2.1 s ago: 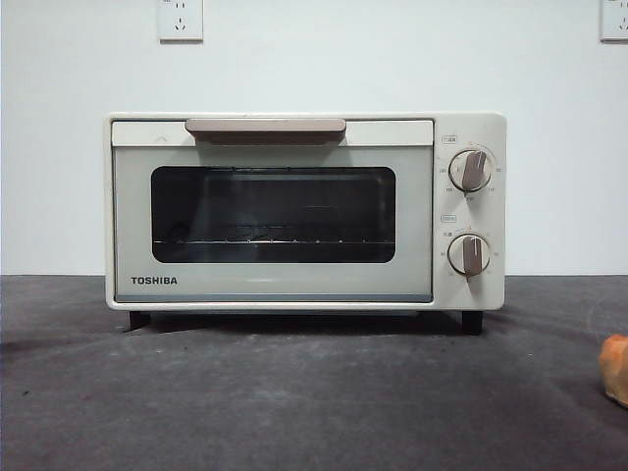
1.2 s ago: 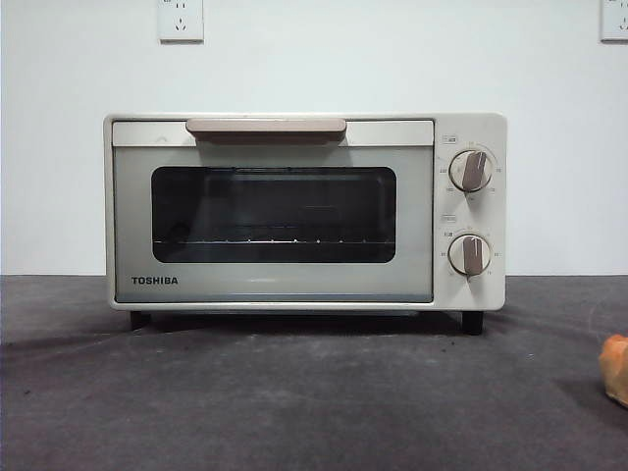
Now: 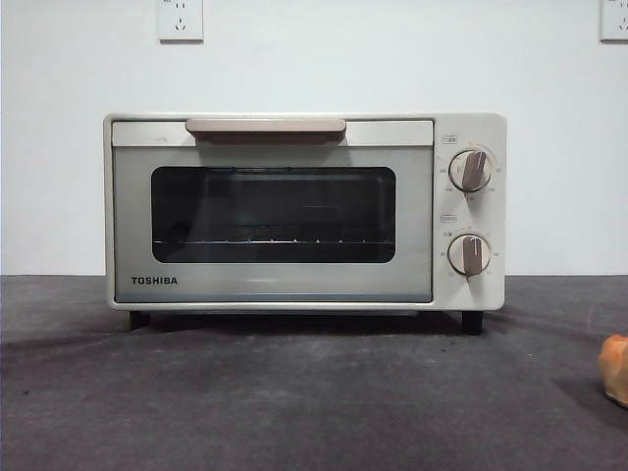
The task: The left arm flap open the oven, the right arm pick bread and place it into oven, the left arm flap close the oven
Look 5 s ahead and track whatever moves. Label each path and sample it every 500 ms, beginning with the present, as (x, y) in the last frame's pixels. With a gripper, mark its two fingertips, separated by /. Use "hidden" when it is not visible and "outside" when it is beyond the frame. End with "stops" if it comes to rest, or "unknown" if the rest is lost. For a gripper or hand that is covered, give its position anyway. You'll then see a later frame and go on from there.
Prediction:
golden bread roll: (620, 371) (620, 371) (620, 371) (620, 372) (621, 322) (626, 221) hidden hidden hidden hidden hidden
left gripper: outside outside outside outside outside outside (223, 47)/(215, 56) (263, 98)/(255, 105) (262, 116)/(254, 123) (257, 119)/(249, 126) (245, 136)/(237, 145)
right gripper: outside outside (626, 246)/(612, 238) (626, 359)/(615, 344) (626, 395)/(618, 378) outside outside outside outside outside outside

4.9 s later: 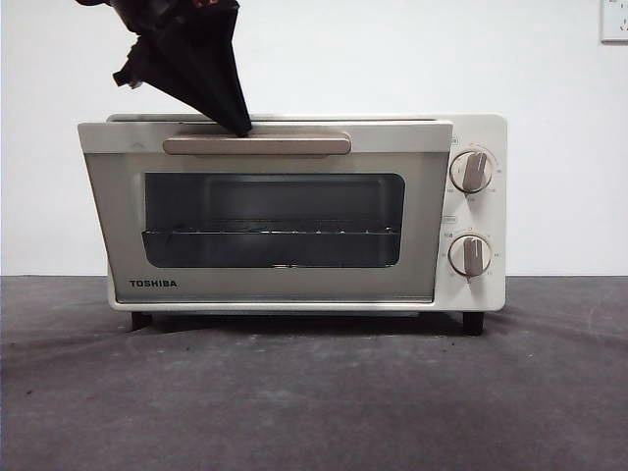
golden bread roll: hidden hidden hidden hidden (620, 8) (410, 94) (332, 176) (327, 205) (324, 215) (314, 225) (311, 227)
cream oven door with glass window: (269, 212) (264, 233) (259, 260) (255, 325) (255, 330) stops
left gripper: (250, 129)/(242, 137) (213, 191)/(203, 201) (196, 256)/(186, 267) (167, 231)/(153, 240) (102, 85)/(88, 95) outside outside outside outside outside outside
right gripper: outside outside outside outside outside (309, 87)/(378, 118) (302, 154)/(360, 171) (299, 183)/(358, 199) (291, 183)/(364, 207) (299, 186)/(388, 213) (303, 62)/(406, 116)

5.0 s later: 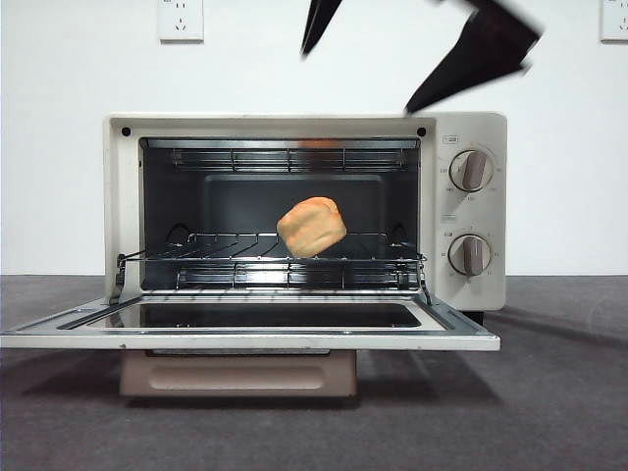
golden bread roll: (311, 227) (311, 227) (311, 227) (311, 227) (311, 227) (311, 227) (312, 225) (313, 210) (314, 212) (316, 218) (316, 218)
cream oven door with glass window: (255, 331) (255, 331) (255, 331) (255, 331) (255, 331) (255, 331) (255, 322) (258, 255) (267, 215) (273, 210) (273, 210)
left gripper: outside outside (87, 111)/(79, 121) (26, 265)/(15, 277) outside (3, 368)/(0, 374) (18, 354)/(8, 367) (60, 273)/(56, 281) (101, 170)/(98, 176) (118, 125)/(116, 131) (105, 38)/(103, 44)

